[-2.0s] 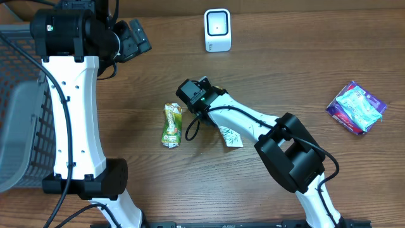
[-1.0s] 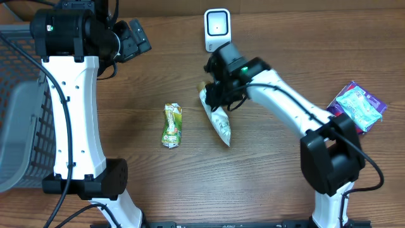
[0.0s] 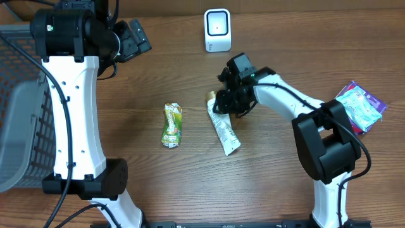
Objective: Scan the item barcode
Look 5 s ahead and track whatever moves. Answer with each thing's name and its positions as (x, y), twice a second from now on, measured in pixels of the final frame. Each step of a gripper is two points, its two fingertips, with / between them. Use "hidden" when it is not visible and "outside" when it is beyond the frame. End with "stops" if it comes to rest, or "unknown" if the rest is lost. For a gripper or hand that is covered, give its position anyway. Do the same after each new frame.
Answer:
white tube with gold cap: (223, 124) (227, 123) (228, 123) (226, 122) (223, 103) (213, 70) (218, 42) (227, 21) (220, 12) (241, 23) (232, 22)
right gripper: (214, 111)/(220, 113) (223, 110)/(230, 111) (222, 121)/(231, 121) (224, 126)/(231, 124) (223, 108)/(228, 110) (215, 82)/(218, 85) (218, 58)/(220, 61) (225, 34)/(229, 37) (220, 18)/(226, 18) (243, 30)/(249, 29) (235, 30)/(242, 28)

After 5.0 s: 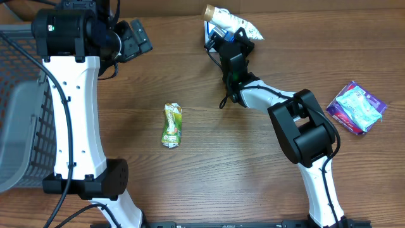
white tube with gold cap: (232, 22) (261, 29) (289, 37) (313, 78) (323, 89) (327, 93) stops
green snack packet: (172, 125) (172, 125) (172, 125) (172, 125) (172, 125) (172, 125) (172, 125) (172, 125) (177, 125) (183, 125) (188, 125)
right gripper: (235, 30)/(242, 28) (260, 39)/(267, 39) (285, 48)/(292, 49) (310, 82)/(318, 85) (318, 92)/(326, 96) (321, 92)/(332, 101) (254, 68)/(267, 72) (175, 109)/(182, 117) (187, 110)/(194, 115) (199, 111)/(206, 113) (211, 111)/(218, 111)

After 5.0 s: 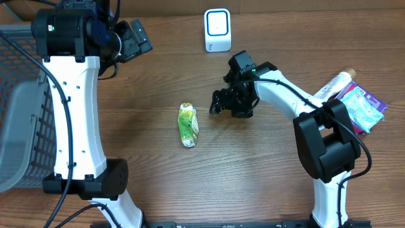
green snack packet: (188, 125) (192, 124) (196, 123) (207, 112) (216, 107) (219, 114) (221, 115) (226, 114) (234, 111) (242, 108) (250, 105)
right gripper: (211, 111)/(218, 111) (202, 120)/(212, 119) (193, 128)/(206, 127) (207, 115)/(216, 116) (221, 104)/(226, 105) (227, 101)/(234, 101) (208, 112)/(224, 108) (217, 117)/(231, 110) (225, 114)/(239, 109) (233, 110)/(248, 107) (241, 106)/(256, 105)

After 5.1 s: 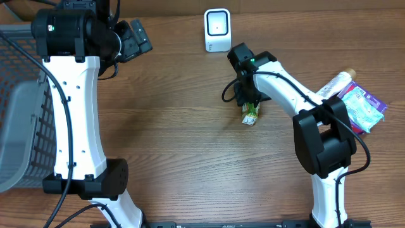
green snack packet: (252, 104) (234, 114) (217, 125) (209, 129) (208, 130) (208, 130) (213, 114) (226, 82) (245, 46) (259, 31) (241, 16)
right gripper: (242, 105)/(258, 104) (223, 111)/(237, 110) (204, 117)/(217, 116) (200, 124)/(212, 122) (207, 131)/(217, 128) (214, 138)/(222, 134) (220, 121)/(227, 119) (231, 90)/(235, 92) (251, 60)/(254, 63) (263, 47)/(265, 51) (242, 29)/(246, 33)

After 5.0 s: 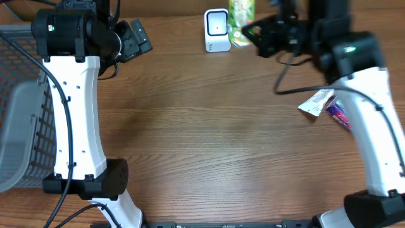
green snack packet: (241, 16) (224, 8) (229, 35) (236, 68) (236, 68) (236, 68) (237, 67) (231, 66) (225, 63) hidden (231, 10)
right gripper: (242, 29)/(246, 33) (218, 10)/(224, 10) (218, 11)/(227, 11) (219, 20)/(231, 21) (223, 41)/(233, 46) (228, 59)/(236, 67) (234, 60)/(241, 66) (227, 62)/(234, 65) (220, 47)/(225, 49) (217, 7)/(223, 7) (227, 9)/(233, 9)

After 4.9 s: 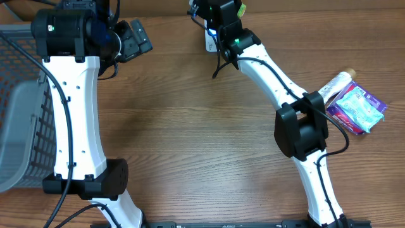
green snack packet: (228, 8) (243, 21) (257, 34) (272, 47) (328, 88) (334, 97) stops
right gripper: (224, 6)/(230, 6) (239, 19)/(246, 20) (254, 33)/(261, 33) (269, 46)/(276, 47) (327, 82)/(334, 84) (332, 89)/(342, 93) (333, 87)/(344, 99) (328, 85)/(335, 118) (338, 81)/(337, 118) (329, 97)/(367, 101) (309, 120)/(351, 117)

